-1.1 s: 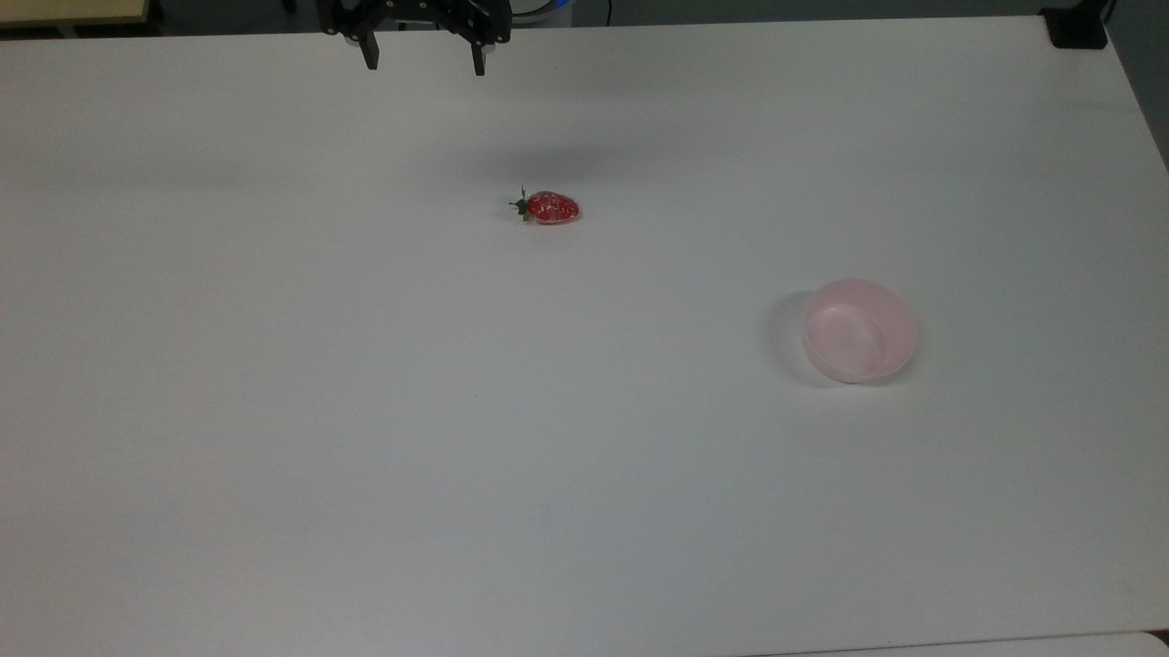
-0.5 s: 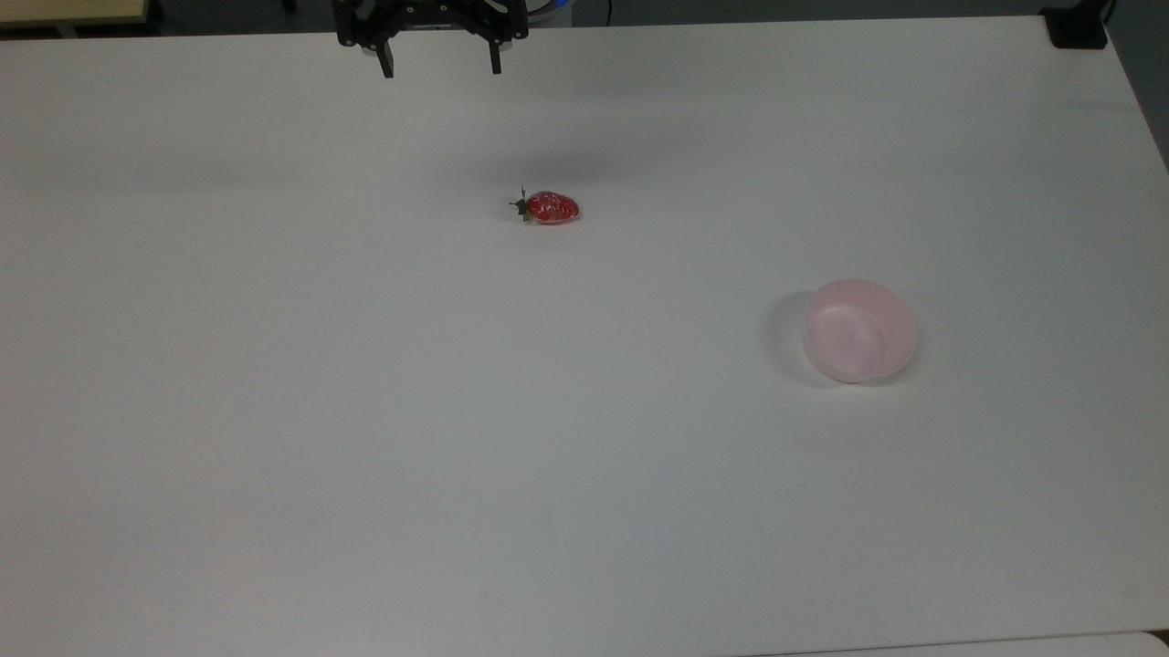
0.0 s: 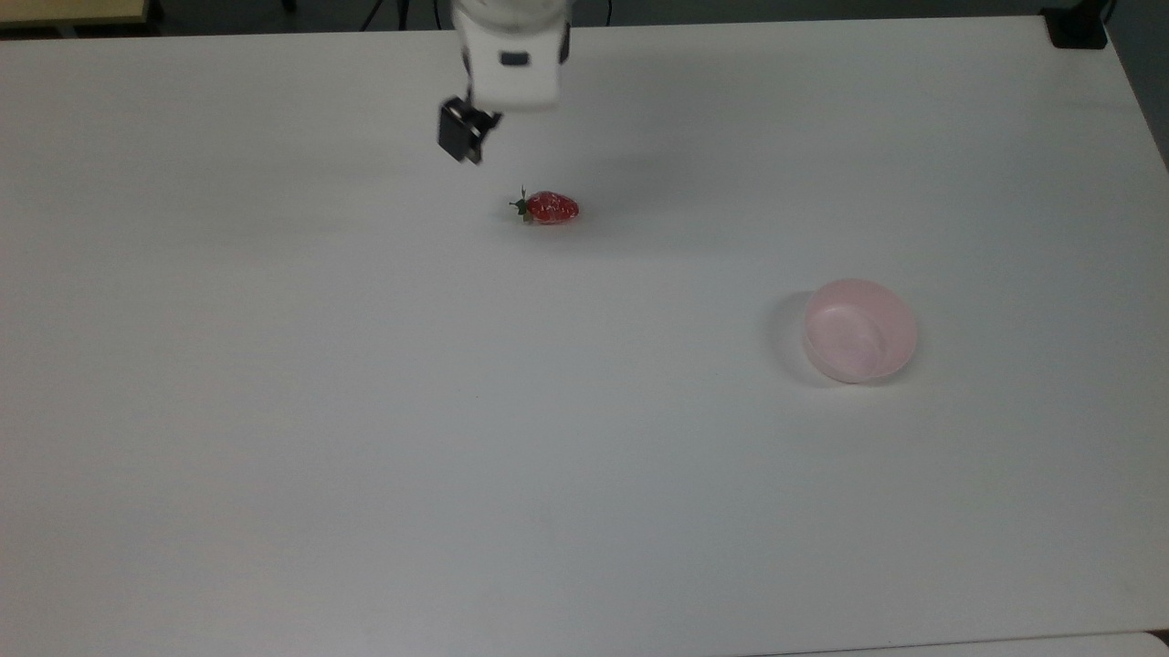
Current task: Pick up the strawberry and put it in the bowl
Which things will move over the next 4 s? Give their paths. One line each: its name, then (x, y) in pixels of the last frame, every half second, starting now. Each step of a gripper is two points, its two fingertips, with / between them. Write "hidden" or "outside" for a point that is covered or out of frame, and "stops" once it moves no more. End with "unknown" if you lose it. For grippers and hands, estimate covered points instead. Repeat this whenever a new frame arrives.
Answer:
red strawberry: (548, 208) (548, 208) (548, 208) (553, 197) (631, 177) (801, 253) (860, 320) (838, 340) (859, 341)
gripper: (472, 151)/(532, 97) (522, 219)/(549, 172) (542, 227)/(560, 186) (540, 219)/(552, 193) (603, 179)/(620, 153) (805, 283)/(825, 263) (848, 325)/(890, 305) (777, 254)/(861, 238) (462, 81)/(561, 94)

